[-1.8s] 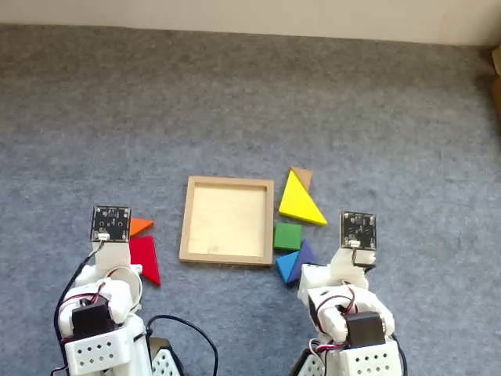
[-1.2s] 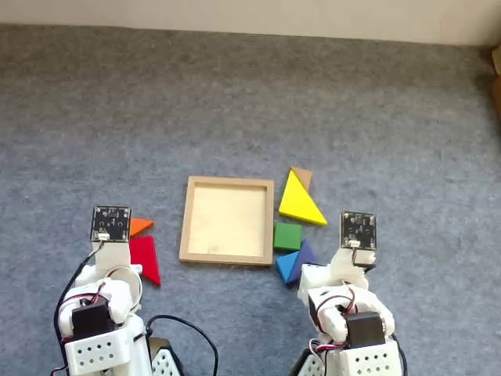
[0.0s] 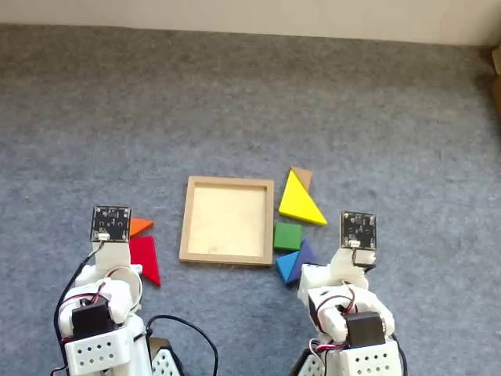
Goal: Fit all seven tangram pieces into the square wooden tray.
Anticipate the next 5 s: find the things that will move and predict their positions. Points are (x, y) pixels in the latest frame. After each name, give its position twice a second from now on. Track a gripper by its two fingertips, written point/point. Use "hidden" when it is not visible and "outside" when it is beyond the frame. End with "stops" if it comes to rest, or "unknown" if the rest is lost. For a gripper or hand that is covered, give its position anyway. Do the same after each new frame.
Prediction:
right gripper: (338, 266)/(345, 267) (341, 265)/(348, 267) (343, 255)/(350, 257) (345, 232)/(353, 233) (348, 208)/(356, 210) (322, 205)/(337, 202) (296, 202)/(318, 195) (279, 203)/(308, 191) (278, 208)/(310, 194) (280, 209)/(311, 195) (285, 205)/(312, 193)

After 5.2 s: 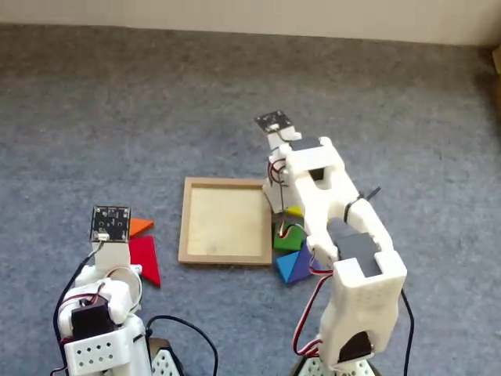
large yellow triangle: (303, 201) (306, 198) hidden hidden hidden (246, 220) (252, 222) stops
right gripper: (287, 204)/(313, 193) (290, 200)/(315, 190) (283, 193)/(308, 184) (252, 204)/(277, 196) (231, 220)/(257, 213) (230, 217)/(257, 217) (237, 217)/(264, 219) (238, 221)/(266, 221) (243, 224)/(271, 221) (252, 223)/(279, 219) (252, 220)/(280, 216)

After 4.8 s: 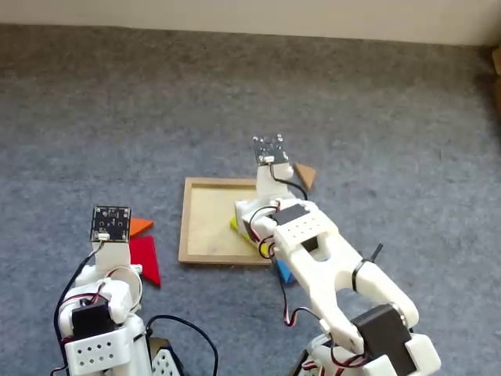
left gripper: (114, 270)/(121, 270) (114, 270)/(121, 270) (114, 270)/(121, 270) (114, 270)/(121, 270) (114, 270)/(121, 270) (134, 268)/(140, 270) (108, 254)/(115, 255) (96, 248)/(111, 251) (98, 252)/(142, 259) (103, 259)/(165, 257) (108, 261)/(166, 245)
right gripper: (251, 222)/(279, 219) (252, 217)/(280, 213) (261, 206)/(293, 205) (289, 198)/(308, 188) (310, 196)/(318, 183) (317, 183)/(323, 178) (320, 175)/(325, 173) stops

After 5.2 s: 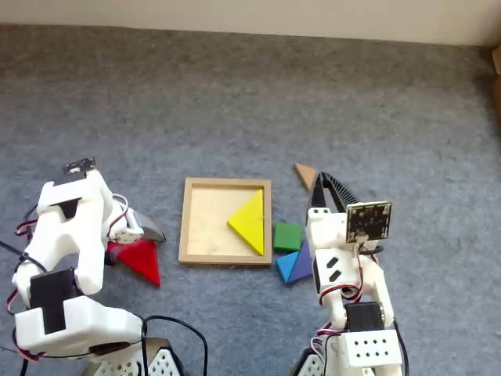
large red triangle: (138, 255) (132, 250) (127, 245) (125, 241) (136, 238) (145, 237) (152, 234) (165, 214) (191, 196) (198, 201) hidden
orange parallelogram: (125, 226) (128, 222) (131, 217) (135, 213) (142, 210) hidden hidden hidden hidden (147, 207) (147, 207)
left gripper: (110, 261)/(165, 240) (108, 254)/(154, 237) (107, 247)/(143, 235) (108, 241)/(136, 233) (122, 234)/(144, 232) (134, 232)/(154, 232) (145, 229)/(165, 232) (157, 209)/(178, 217) (181, 195)/(201, 204) (192, 201)/(212, 211) (202, 203)/(222, 215)

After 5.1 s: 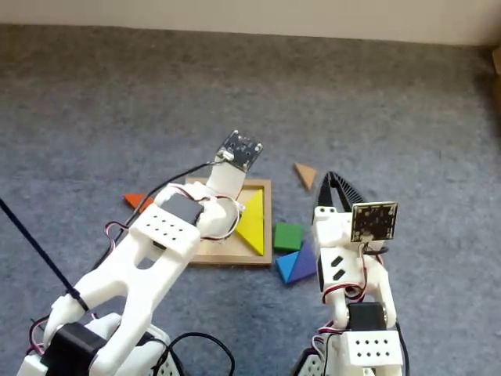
left gripper: (204, 204)/(224, 215) (205, 204)/(225, 216) (204, 204)/(225, 216) (193, 205)/(227, 222) (186, 203)/(219, 218) (184, 202)/(215, 217) (179, 204)/(204, 215) (175, 206)/(194, 214) (173, 207)/(186, 211) (183, 204)/(192, 208) (192, 203)/(201, 207)

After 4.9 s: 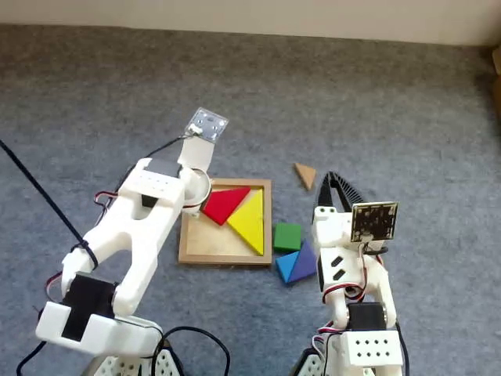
left gripper: (191, 204)/(200, 208) (198, 199)/(207, 203) (192, 196)/(201, 200) (186, 193)/(195, 197) (153, 188)/(162, 188) (139, 188)/(147, 188) stops
right gripper: (327, 173)/(332, 172) (327, 173)/(332, 172) (327, 173)/(332, 172) (327, 173)/(332, 172) (327, 178)/(332, 176) (326, 182)/(331, 179) (325, 178)/(333, 173) (328, 170)/(345, 166) (307, 173)/(330, 166) (294, 180)/(318, 170) (292, 183)/(318, 172)

